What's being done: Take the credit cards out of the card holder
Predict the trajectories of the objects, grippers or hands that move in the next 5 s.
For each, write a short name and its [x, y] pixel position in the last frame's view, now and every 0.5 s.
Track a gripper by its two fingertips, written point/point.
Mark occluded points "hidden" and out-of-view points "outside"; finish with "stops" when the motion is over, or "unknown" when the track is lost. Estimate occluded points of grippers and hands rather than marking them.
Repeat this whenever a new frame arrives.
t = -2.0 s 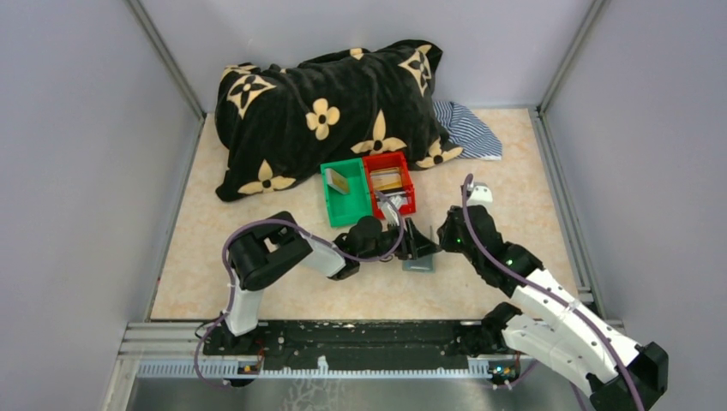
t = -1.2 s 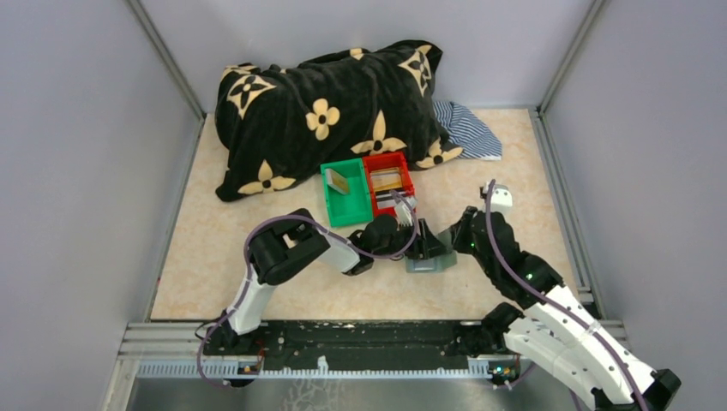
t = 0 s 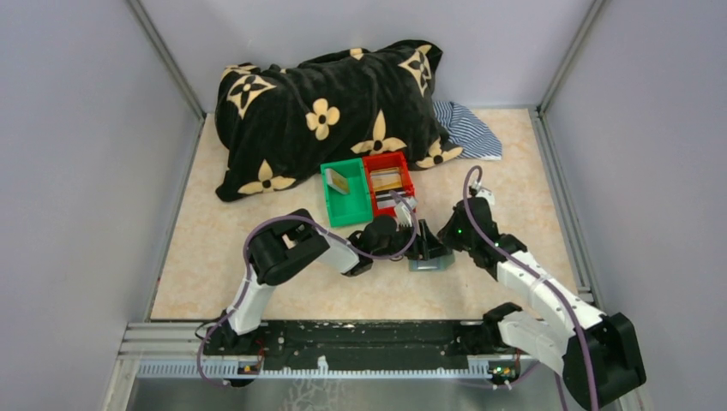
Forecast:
robot's left gripper: [438, 250]/[450, 251] [423, 254]/[434, 256] [406, 250]/[417, 250] [407, 249]/[418, 248] [411, 241]/[421, 241] [415, 244]/[425, 244] [424, 240]/[435, 240] [425, 240]/[436, 240] [424, 242]/[434, 242] [424, 244]/[434, 244] [420, 251]/[430, 250]
robot's right gripper: [440, 233]/[440, 233] [446, 245]/[446, 245] [437, 245]/[437, 245] [436, 244]/[436, 244] [436, 244]/[436, 244] [437, 247]/[437, 247] [437, 247]/[437, 247] [429, 247]/[445, 253] [428, 248]/[441, 251] [435, 252]/[435, 252] [433, 253]/[433, 253]

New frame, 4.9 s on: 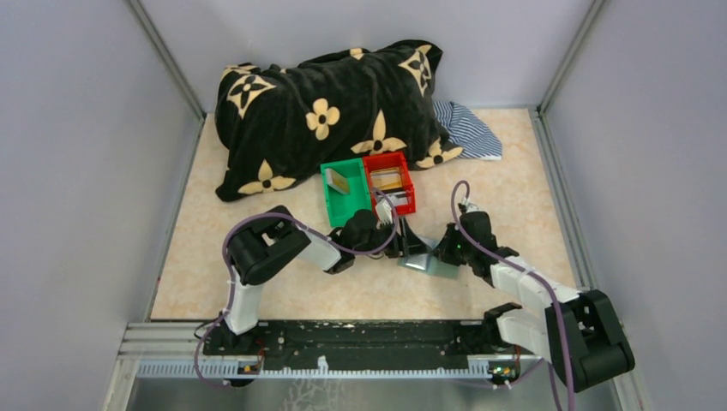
robot's left gripper: [420, 251]/[430, 250] [419, 244]/[429, 244] [412, 247]/[423, 247] [408, 248]/[419, 247] [406, 249]/[417, 248] [413, 250]/[424, 249] [425, 246]/[435, 246] [432, 250]/[442, 250] [445, 260]/[455, 262] [443, 263]/[453, 265] [424, 245]/[435, 247]
robot's right gripper: [432, 252]/[432, 252] [433, 254]/[433, 254] [434, 254]/[434, 254] [433, 254]/[433, 254] [432, 253]/[432, 253] [431, 253]/[431, 253] [436, 248]/[441, 250] [449, 245]/[455, 247] [455, 243]/[460, 245] [449, 238]/[451, 239] [442, 253]/[442, 254]

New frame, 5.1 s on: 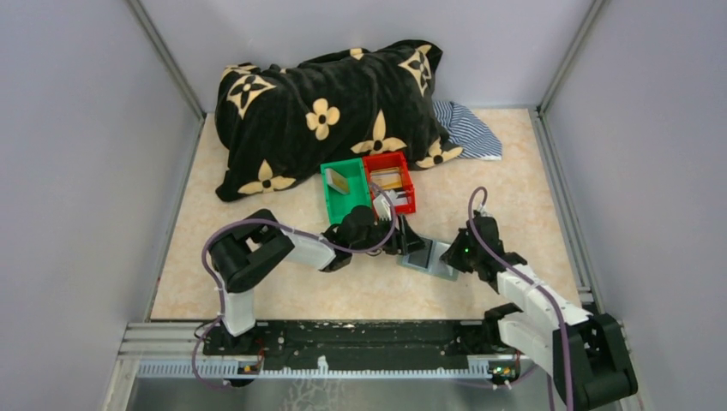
robot's right gripper: [441, 257]/[442, 257] [436, 254]/[437, 254] [427, 252]/[431, 255] [422, 254]/[426, 256] [419, 255]/[423, 257] [419, 256]/[423, 258] [421, 259]/[421, 259] [423, 260]/[424, 260] [424, 261]/[424, 261] [424, 259]/[424, 259] [428, 255]/[428, 255]

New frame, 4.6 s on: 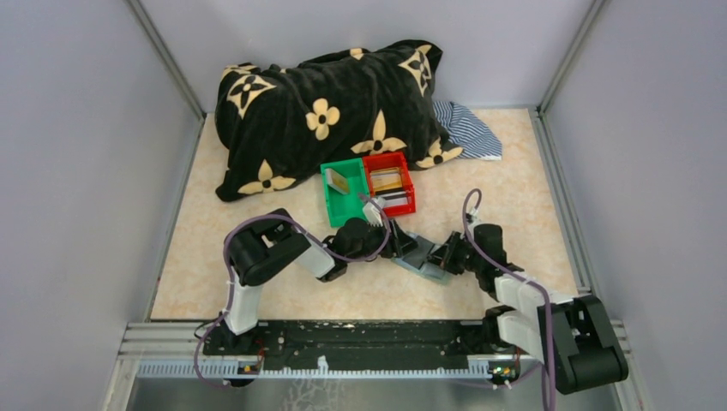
grey-green card holder: [424, 258] [427, 258] [431, 258] stops
black credit card: [419, 252] [422, 253] [425, 253] [428, 253] [431, 251] [437, 251] [444, 250] [451, 252] stops
robot's right gripper: [425, 257]/[425, 257] [429, 255]/[429, 255] [433, 256]/[433, 256] [438, 253]/[438, 253] [440, 254]/[440, 254] [447, 251]/[447, 251] [456, 247]/[456, 247] [460, 233]/[460, 233] [454, 240]/[458, 242] [454, 247]/[463, 251] [451, 251]/[458, 255]

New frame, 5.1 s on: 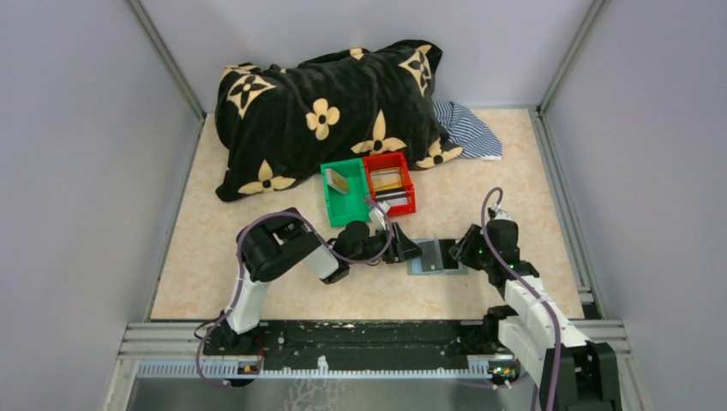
grey-green card holder: [436, 257] [426, 258] stops
black credit card: [449, 254] [446, 258] [442, 259] [437, 260] stops
robot's left gripper: [418, 254]/[426, 253] [414, 244]/[425, 246] [443, 223]/[454, 229] [441, 239]/[453, 245] [430, 246]/[442, 249] [437, 251]/[447, 253] [421, 256]/[432, 256] [413, 255]/[424, 254] stops
robot's right gripper: [450, 250]/[457, 253] [440, 255]/[446, 257] [434, 259]/[440, 261] [426, 260]/[431, 262] [421, 258]/[427, 259] [432, 262]/[438, 264] [436, 261]/[448, 263] [432, 254]/[443, 257] [436, 248]/[446, 251] [433, 261]/[443, 264] [432, 263]/[441, 266]

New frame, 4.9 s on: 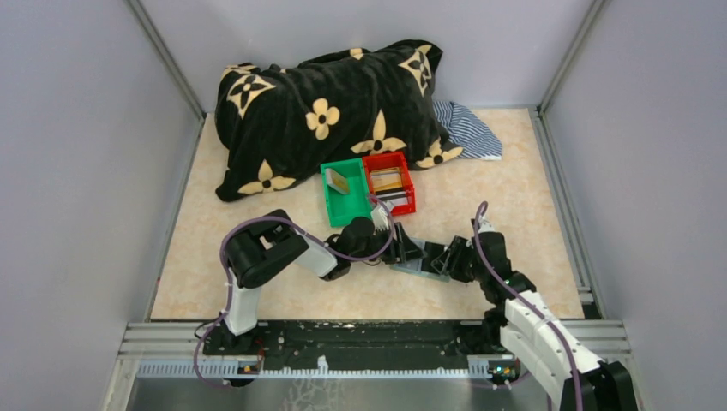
black credit card: [433, 258] [428, 253] [425, 251] [421, 255] [417, 257] [422, 245] [425, 235] [428, 224] [432, 222] [435, 217] [434, 216]
robot's left gripper: [415, 255]/[426, 255] [415, 255]/[426, 255] [417, 256]/[426, 255] [424, 256]/[424, 256] [412, 261]/[412, 261] [417, 248]/[417, 248] [422, 237]/[422, 237] [423, 231]/[423, 231] [426, 229]/[426, 229] [430, 225]/[430, 225] [430, 224]/[430, 224]
robot's right gripper: [433, 263]/[442, 267] [426, 261]/[434, 264] [425, 259]/[432, 261] [424, 259]/[431, 261] [420, 246]/[427, 247] [420, 233]/[428, 233] [430, 225]/[437, 224] [436, 222]/[446, 223] [434, 221]/[445, 221] [430, 220]/[435, 220] [434, 220]/[435, 220]

